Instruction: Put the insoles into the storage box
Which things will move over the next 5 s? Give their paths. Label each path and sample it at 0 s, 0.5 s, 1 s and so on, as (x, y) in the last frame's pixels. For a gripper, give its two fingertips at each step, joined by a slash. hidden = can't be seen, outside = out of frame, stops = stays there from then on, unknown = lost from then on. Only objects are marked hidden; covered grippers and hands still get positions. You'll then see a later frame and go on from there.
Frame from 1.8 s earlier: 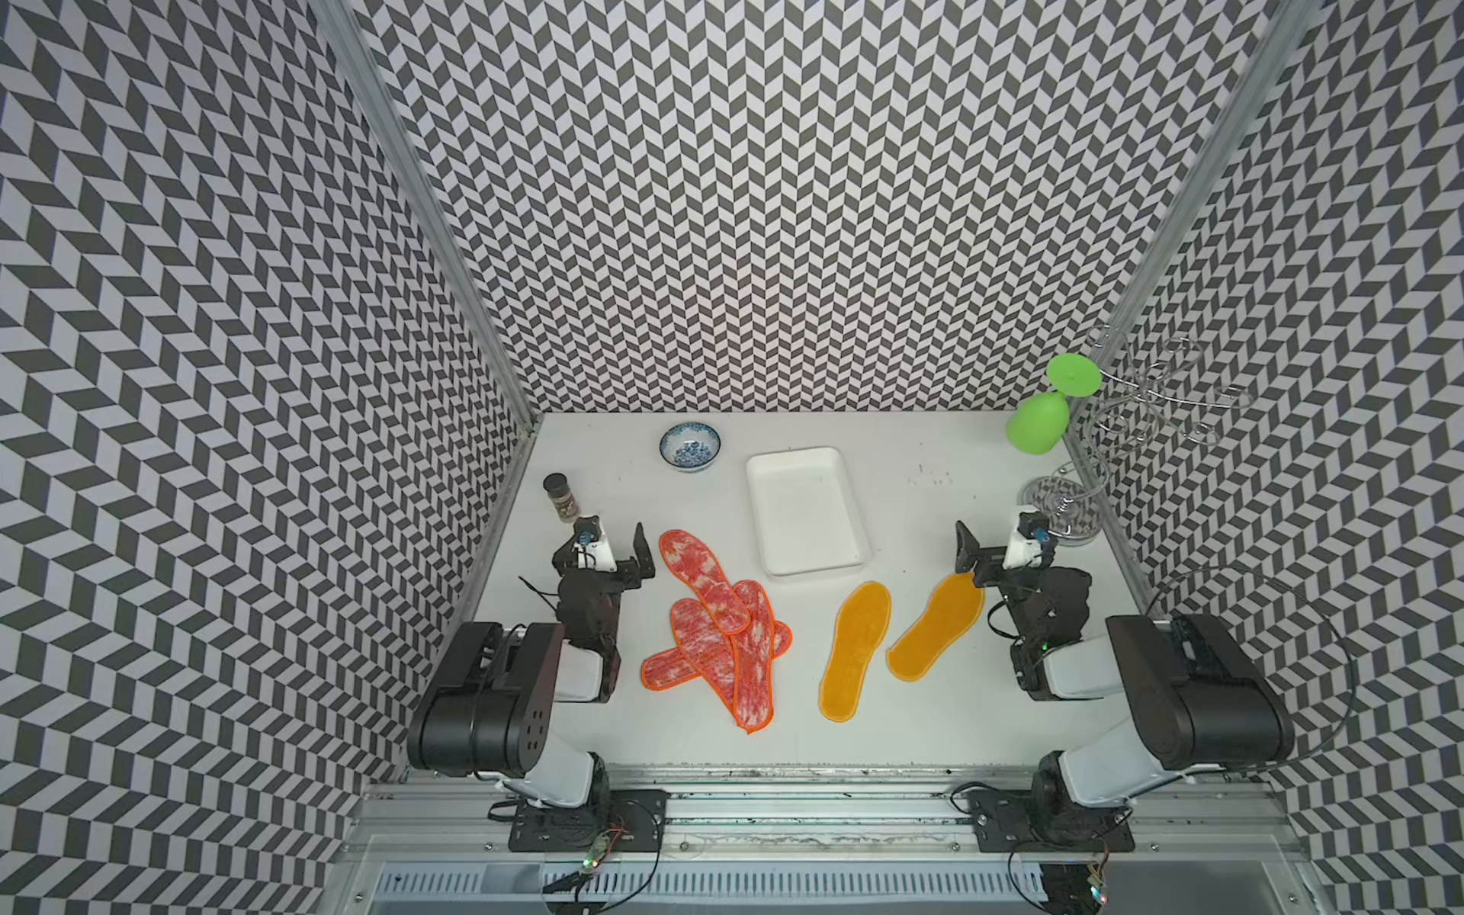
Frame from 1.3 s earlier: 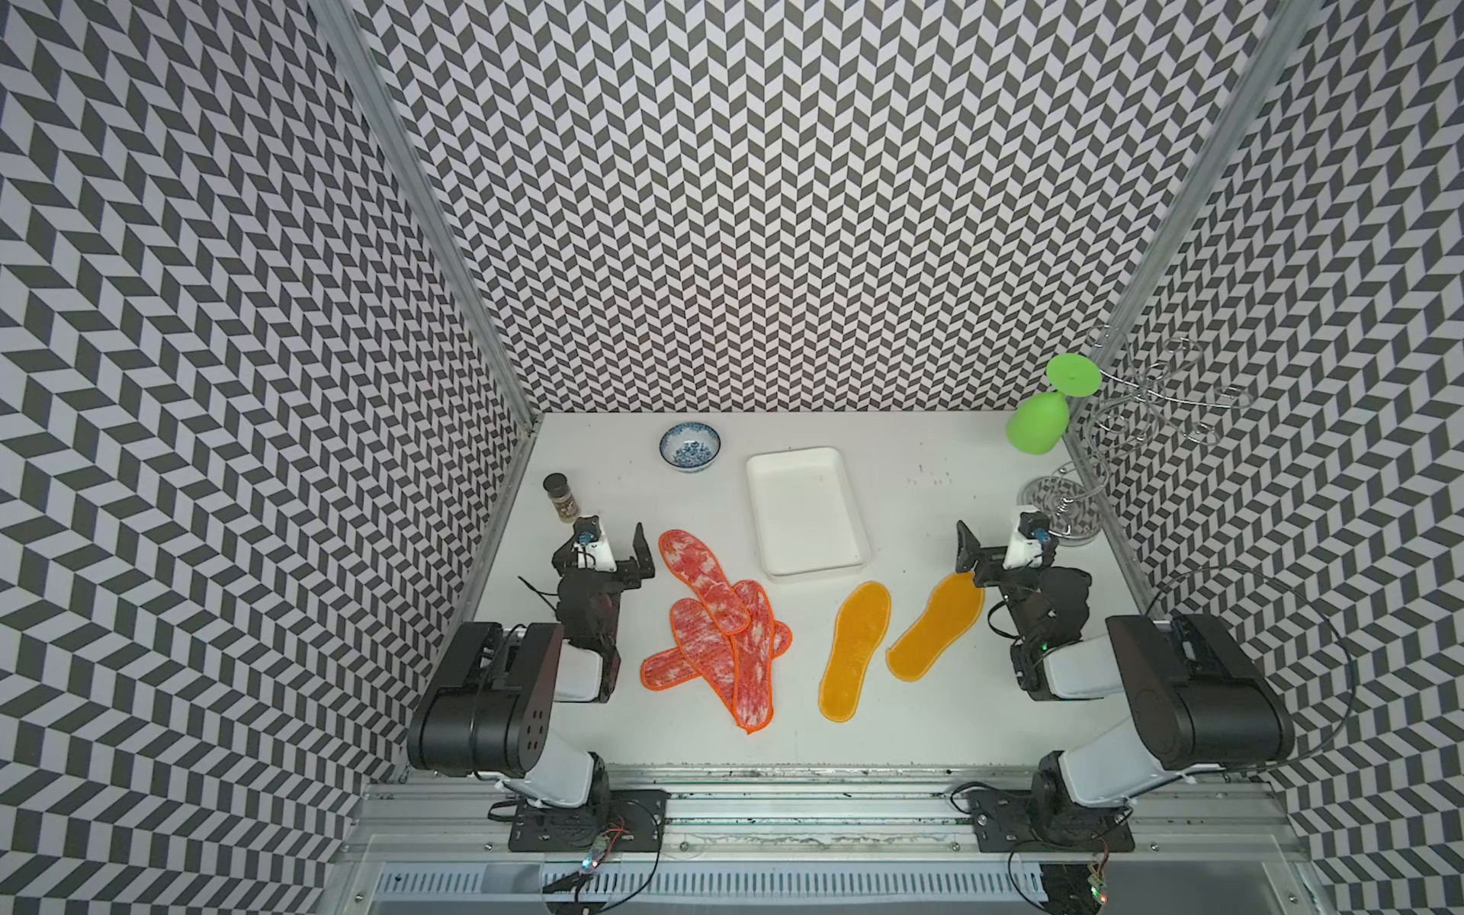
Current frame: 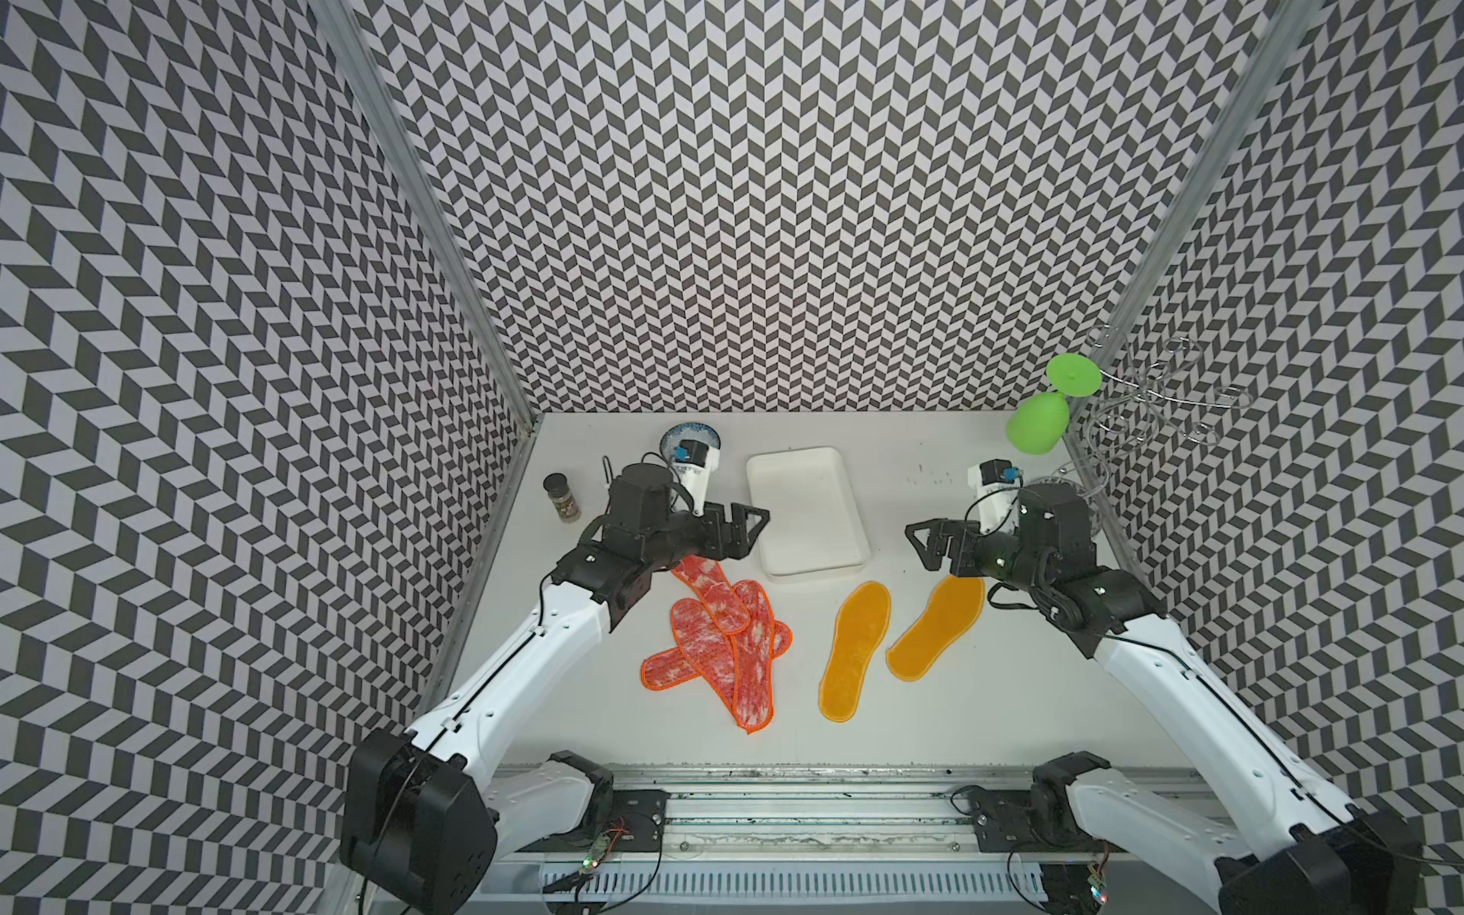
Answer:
yellow insole: (856, 650) (856, 650) (856, 650) (856, 650) (856, 647) (841, 631) (819, 588) (812, 535) (814, 531) (801, 515) (789, 515)
left gripper: (766, 522)/(769, 512) (839, 645)/(849, 629) (842, 661)/(856, 634) (853, 654)/(869, 629) (860, 650)/(867, 640) (839, 632)/(845, 624) (812, 590)/(814, 583) (803, 542)/(803, 535) (805, 540)/(805, 533) (794, 528)/(794, 519) (765, 514)/(767, 504)
right gripper: (908, 538)/(906, 528) (920, 592)/(915, 579) (924, 604)/(920, 588) (926, 611)/(924, 592) (931, 615)/(929, 595) (926, 600)/(923, 583) (906, 570)/(904, 560) (844, 538)/(842, 531) (821, 535)/(821, 528) (808, 515)/(808, 510) (797, 515)/(797, 510)

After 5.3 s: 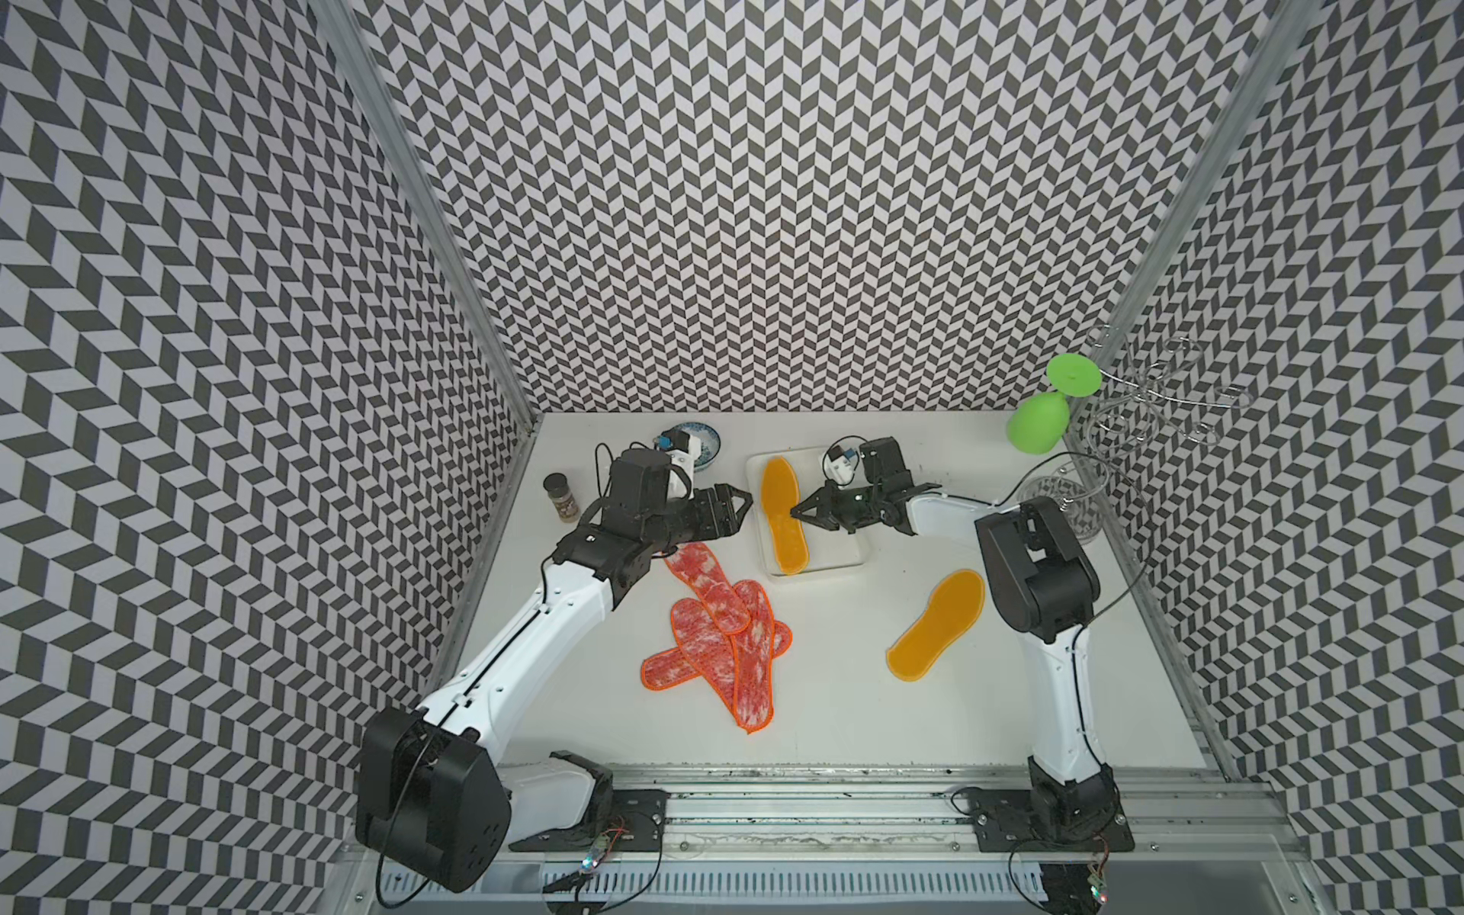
yellow insole: (938, 624) (938, 624) (938, 624) (938, 624) (938, 624) (938, 624) (938, 624) (938, 624) (936, 623) (936, 613) (929, 583)
left gripper: (748, 506)/(750, 494) (752, 511)/(754, 500) (756, 514)/(759, 503) (757, 517)/(760, 508) (758, 519)/(760, 510) (763, 520)/(765, 511) (778, 526)/(780, 517) (785, 526)/(787, 517) (790, 527)/(792, 518) stops
right gripper: (791, 515)/(791, 510) (791, 515)/(791, 510) (786, 515)/(786, 510) (785, 508)/(787, 501) (793, 496)/(792, 487) (833, 504)/(832, 493) (912, 586)/(917, 565) (936, 620)/(945, 599) (936, 623)/(943, 607) (935, 613)/(938, 604) (930, 586)/(932, 579)

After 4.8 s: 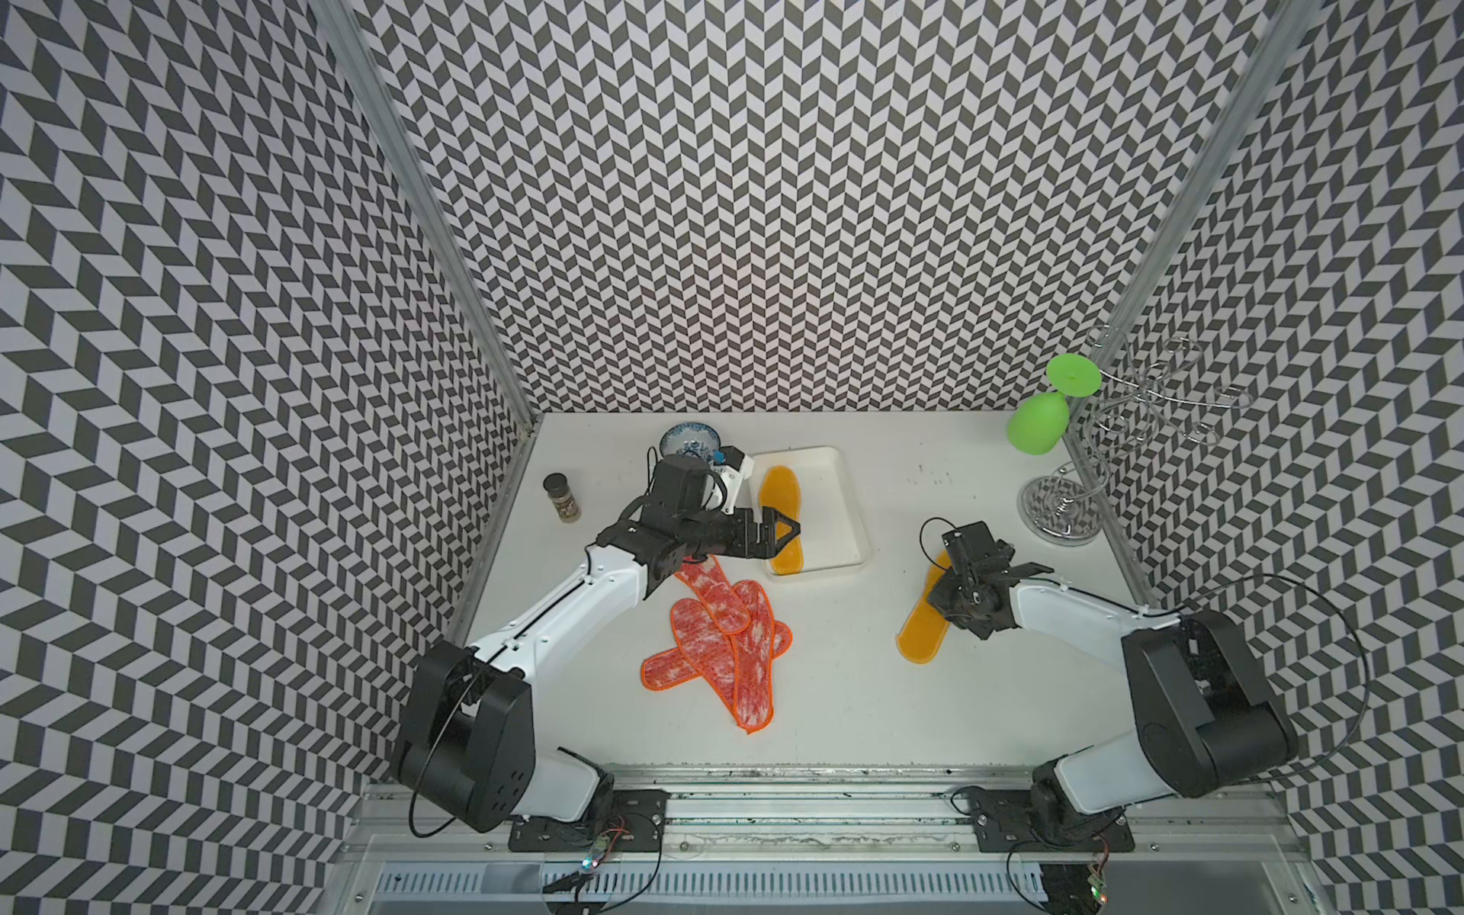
yellow insole: (936, 604) (920, 552) (889, 516) (852, 509) (845, 512) (834, 509) (821, 488) (826, 506) stops
left gripper: (798, 531)/(801, 524) (805, 525)/(806, 517) (822, 522)/(822, 512) (839, 521)/(839, 512) (838, 518)/(838, 512) (832, 509)/(832, 504) (819, 488)/(819, 484) (824, 504)/(824, 499) (828, 515)/(826, 510) (830, 512)/(823, 501) (839, 510)/(835, 501)
right gripper: (933, 604)/(936, 597) (925, 558)/(926, 551) (898, 522)/(898, 517) (859, 510)/(859, 505) (855, 512)/(855, 504) (876, 498)/(873, 489) (904, 487)/(902, 478) stops

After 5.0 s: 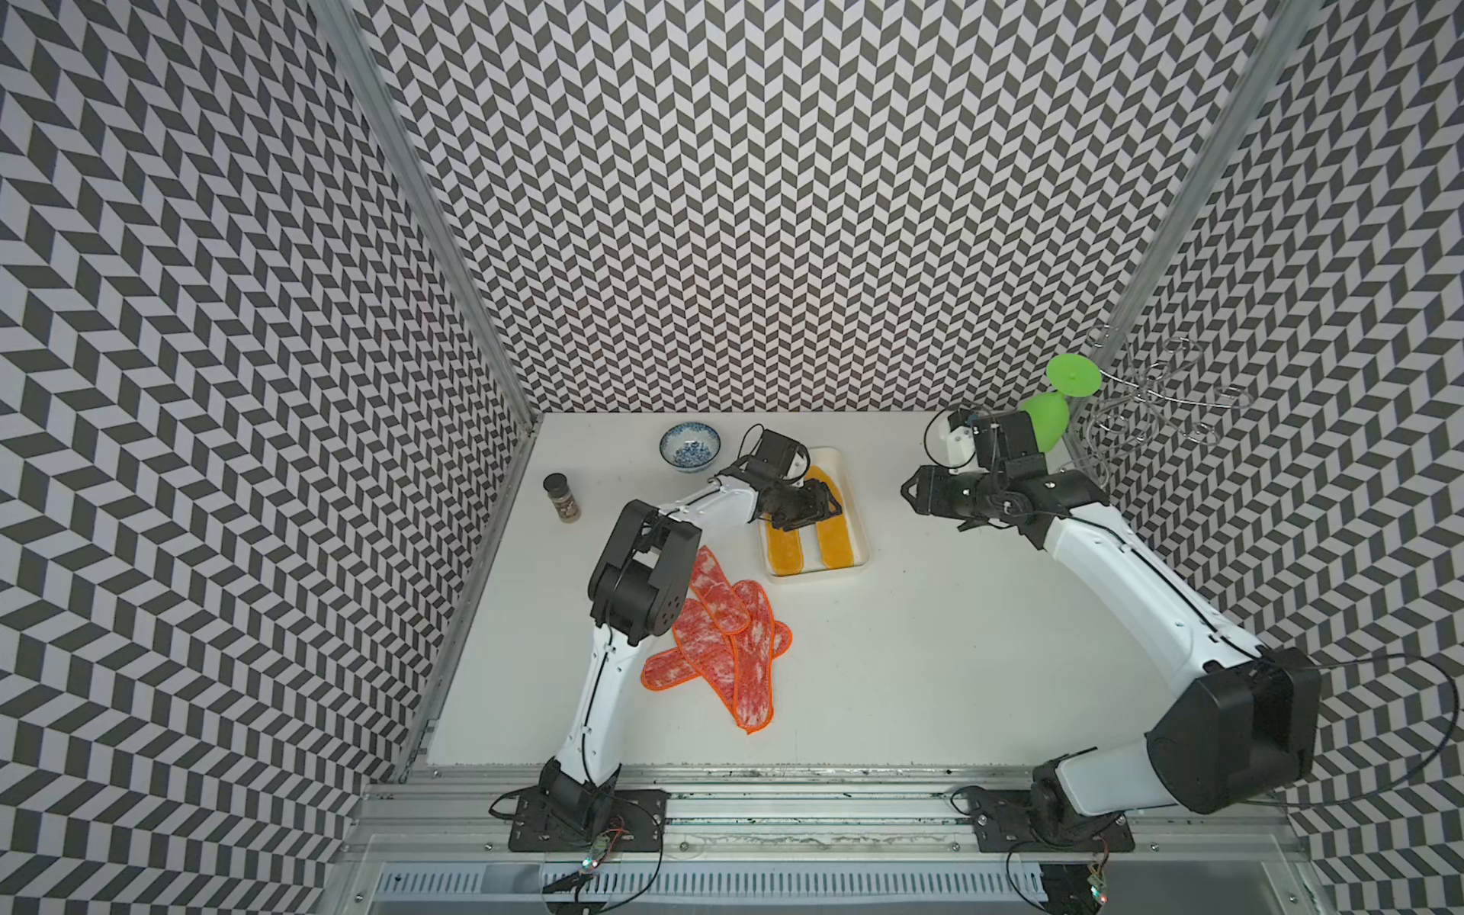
left gripper: (839, 510)/(835, 501) (844, 513)/(841, 502) (847, 517)/(846, 503) (847, 524)/(849, 506) (839, 517)/(843, 497) (779, 538)/(783, 512) (738, 566)/(740, 537) (722, 599)/(720, 567) (720, 627)/(717, 596) (719, 653)/(715, 623) (716, 667)/(710, 643)
right gripper: (901, 494)/(901, 485) (901, 493)/(901, 484) (902, 491)/(902, 482) (904, 490)/(904, 480) (898, 491)/(898, 482) (877, 510)/(877, 501) (853, 528)/(852, 521) (844, 535)/(844, 528) stops

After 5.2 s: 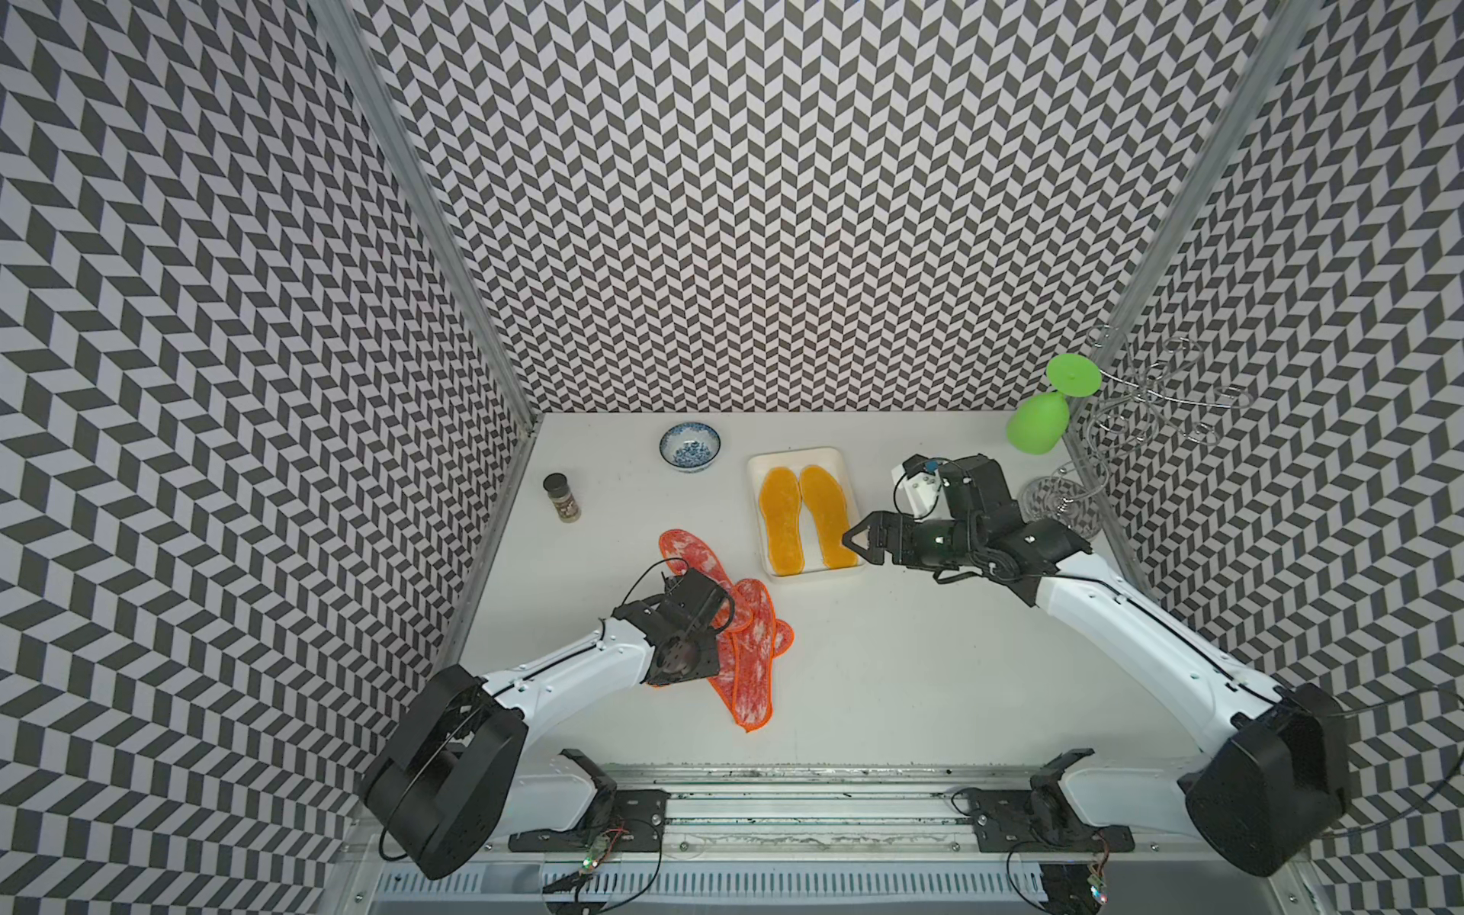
red patterned insole: (721, 663) (721, 663) (718, 659) (710, 613) (723, 553) (772, 538) (778, 533) (782, 517) stops
left gripper: (714, 670)/(707, 650) (716, 663)/(714, 657) (714, 657)/(711, 650) (706, 616)/(706, 609) (715, 560)/(715, 553) (760, 538)/(760, 531) (765, 533)/(766, 524) (763, 529)/(765, 515) (753, 522)/(755, 508) stops
right gripper: (844, 542)/(842, 535) (842, 544)/(839, 535) (839, 544)/(839, 535) (836, 539)/(836, 530) (828, 525)/(828, 516) (803, 517)/(803, 509) (781, 531)/(780, 525) (788, 516)/(788, 511) stops

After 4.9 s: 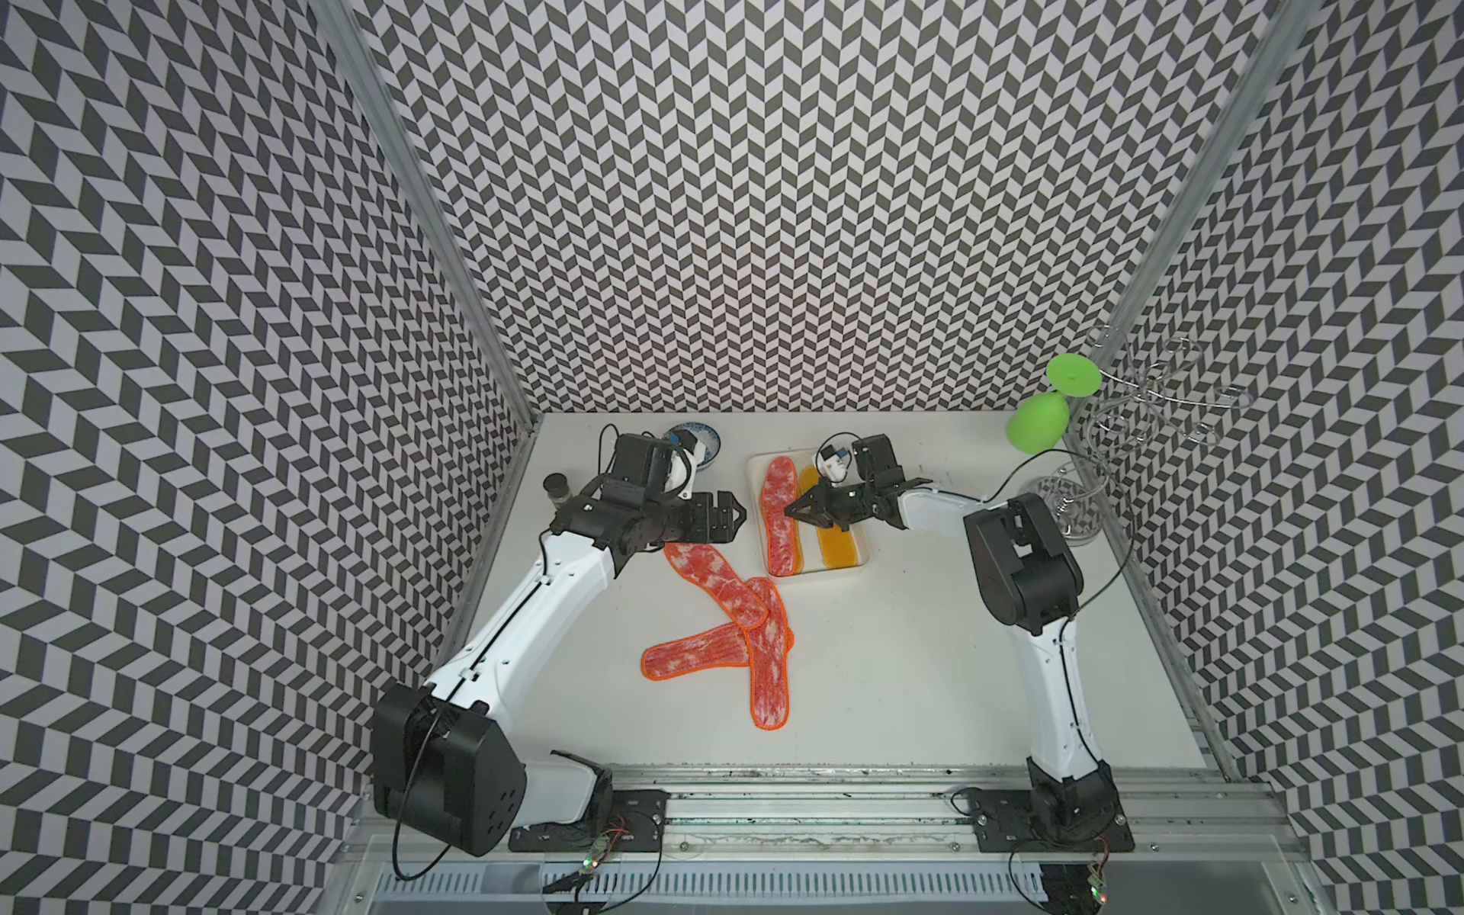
left gripper: (743, 522)/(746, 510) (743, 525)/(746, 514) (740, 528)/(743, 516) (724, 542)/(725, 525) (708, 575)/(707, 552) (714, 586)/(717, 566) (716, 586)/(721, 570) (714, 586)/(721, 571) (712, 582)/(719, 569) (709, 573)/(716, 562) (706, 564)/(713, 554)
right gripper: (785, 512)/(785, 508) (785, 510)/(787, 504) (788, 507)/(790, 497) (796, 503)/(797, 493) (799, 522)/(799, 513) (803, 535)/(801, 526) stops

